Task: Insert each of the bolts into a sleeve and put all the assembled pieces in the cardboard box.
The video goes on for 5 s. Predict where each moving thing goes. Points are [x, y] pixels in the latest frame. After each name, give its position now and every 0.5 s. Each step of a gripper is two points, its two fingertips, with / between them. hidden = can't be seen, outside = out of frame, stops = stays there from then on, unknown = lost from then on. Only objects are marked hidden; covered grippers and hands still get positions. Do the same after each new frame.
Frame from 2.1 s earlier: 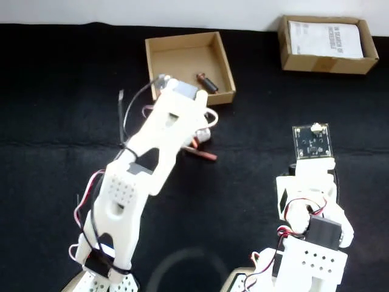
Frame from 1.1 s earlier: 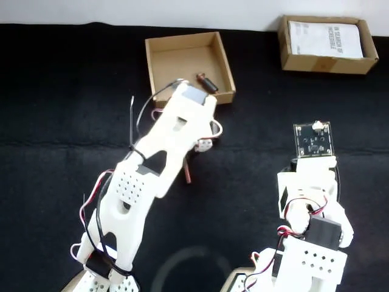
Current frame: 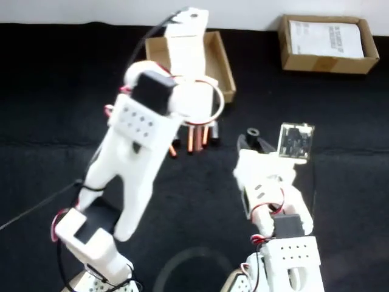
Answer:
copper bolt: [198, 126] [169, 91] [162, 111] [182, 120] [209, 122] [214, 106] [215, 100] [216, 93] [218, 98] [221, 106] [226, 111]
black sleeve: [253, 137] [232, 139] [224, 141] [221, 142] [221, 142] [220, 142] [221, 141] [222, 140] [222, 139] hidden hidden
left gripper: [193, 109]/[203, 111] [163, 87]/[175, 89] [155, 107]/[168, 111] [177, 115]/[189, 119] [204, 115]/[217, 119] [208, 99]/[222, 105] [209, 92]/[223, 99] [210, 84]/[225, 93] [212, 90]/[227, 99] [216, 97]/[231, 106] [220, 103]/[235, 112]
right gripper: [242, 136]/[258, 137] [222, 139]/[238, 140] [213, 141]/[230, 142] [211, 142]/[227, 142] [211, 142]/[227, 142] [211, 142]/[226, 140] [212, 142]/[227, 138] stops

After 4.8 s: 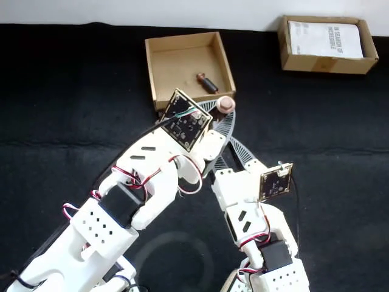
copper bolt: [224, 109] [227, 114] [226, 120] [224, 136] [228, 141] [232, 136] [225, 104] [194, 91] [185, 75] [186, 70] [188, 72]
black sleeve: hidden hidden hidden [222, 142] [228, 143] [232, 138] [225, 105] hidden hidden hidden hidden
left gripper: [219, 101]/[233, 110] [222, 107]/[236, 115] [220, 116]/[235, 122] [217, 124]/[246, 138] [184, 116]/[214, 126] [139, 104]/[145, 106] [118, 135]/[123, 136] [110, 136]/[114, 137] [113, 151]/[118, 152] [114, 159]/[119, 160] [114, 159]/[119, 160]
right gripper: [212, 143]/[229, 136] [212, 143]/[229, 136] [212, 143]/[229, 136] [212, 143]/[229, 137] [217, 141]/[235, 139] [221, 134]/[240, 134] [213, 104]/[232, 104] [188, 95]/[202, 91] [180, 79]/[193, 74] [181, 74]/[194, 68] [182, 76]/[195, 70]

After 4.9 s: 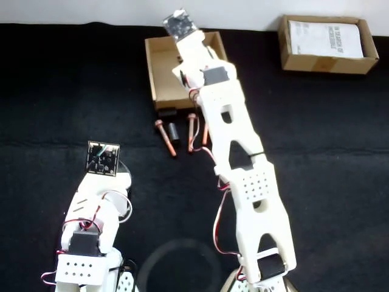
copper bolt: [188, 72] hidden hidden [188, 81] stops
left gripper: [114, 159]/[119, 160] [114, 159]/[119, 160] [114, 159]/[119, 160] [113, 159]/[118, 161] [113, 159]/[118, 161] [103, 154]/[108, 154] [101, 153]/[106, 153] [101, 155]/[106, 155] [102, 159]/[108, 159] [103, 164]/[109, 164] [106, 156]/[116, 157]
right gripper: [182, 75]/[194, 69] [183, 80]/[195, 73] [184, 82]/[198, 73] [194, 84]/[209, 76] [205, 109]/[221, 104] [209, 129]/[224, 125] [208, 133]/[223, 130] [208, 133]/[222, 130] [210, 131]/[223, 128] [213, 128]/[225, 126] [229, 121]/[242, 119]

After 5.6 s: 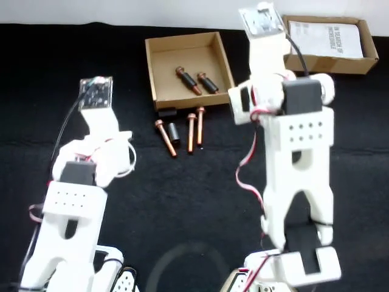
copper bolt: [166, 138] [166, 138] [166, 138] [170, 136] [174, 135] [176, 135] [177, 135] [175, 135] [173, 135] [173, 137] [155, 109]
black sleeve: hidden [267, 137] [266, 153] [266, 159] [266, 159] [264, 161] [264, 160] [264, 160] [263, 158] [261, 154] [256, 146]
black sleeve: [174, 133] [174, 133] [174, 133] [177, 133] [182, 131] [184, 131] [186, 131] stops
left gripper: [109, 147]/[125, 149] [124, 136]/[141, 138] [136, 136]/[151, 137] [152, 126]/[168, 128] [158, 119]/[174, 122] [160, 122]/[176, 125] [166, 123]/[182, 125] [169, 123]/[184, 126] [169, 124]/[182, 126] [170, 125]/[180, 127] [152, 96]/[161, 98]
right gripper: [249, 111]/[263, 110] [259, 135]/[274, 133] [259, 155]/[274, 153] [259, 161]/[274, 159] [259, 161]/[274, 159] [257, 162]/[272, 161] [257, 162]/[272, 160] [257, 162]/[272, 160] [256, 160]/[271, 158] [254, 157]/[269, 154] [247, 147]/[264, 145]

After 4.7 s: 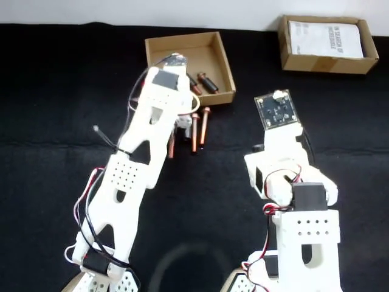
copper bolt: [173, 138] [143, 90] [117, 119] [105, 152] [115, 138] [131, 124] [141, 106] [169, 85] [192, 85] [212, 90] [232, 95]
black sleeve: [260, 153] [254, 141] [247, 129] [224, 136] [224, 150] [222, 144] [222, 132] [222, 129] hidden hidden hidden
left gripper: [170, 125]/[179, 127] [140, 77]/[150, 78] [115, 105]/[125, 107] [105, 138]/[115, 140] [111, 130]/[122, 133] [126, 119]/[138, 122] [134, 102]/[149, 106] [163, 82]/[178, 86] [186, 82]/[201, 86] [206, 86]/[221, 92] [226, 89]/[241, 98]
right gripper: [252, 155]/[267, 153] [244, 142]/[261, 141] [236, 127]/[254, 127] [214, 134]/[232, 131] [214, 147]/[232, 144] [212, 141]/[229, 138] [212, 128]/[230, 126] stops

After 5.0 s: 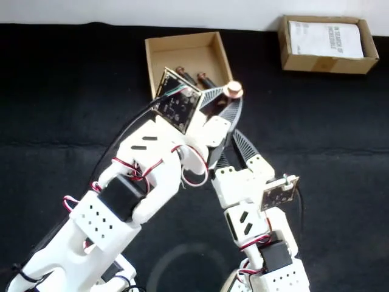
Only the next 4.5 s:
copper bolt: [232, 95] [230, 99] [225, 117] [221, 129] [221, 130] [223, 130] [223, 121] [208, 72] [189, 28] [181, 24]
black sleeve: hidden hidden [221, 132] [221, 132] [221, 133] [223, 133] [223, 125] [208, 73] [189, 28] [180, 24]
left gripper: [226, 89]/[241, 98] [224, 93]/[239, 101] [219, 105]/[241, 118] [201, 123]/[230, 139] [158, 148]/[189, 161] [120, 164]/[150, 168] [100, 169]/[127, 167] [96, 170]/[117, 167] [93, 170]/[104, 169] [92, 171]/[98, 171]
right gripper: [212, 126]/[230, 125] [212, 126]/[230, 125] [212, 127]/[230, 126] [211, 128]/[230, 126] [211, 128]/[230, 126] [213, 129]/[231, 127] [213, 121]/[231, 119] [197, 71]/[215, 69] [178, 28]/[196, 26] [171, 23]/[188, 21]

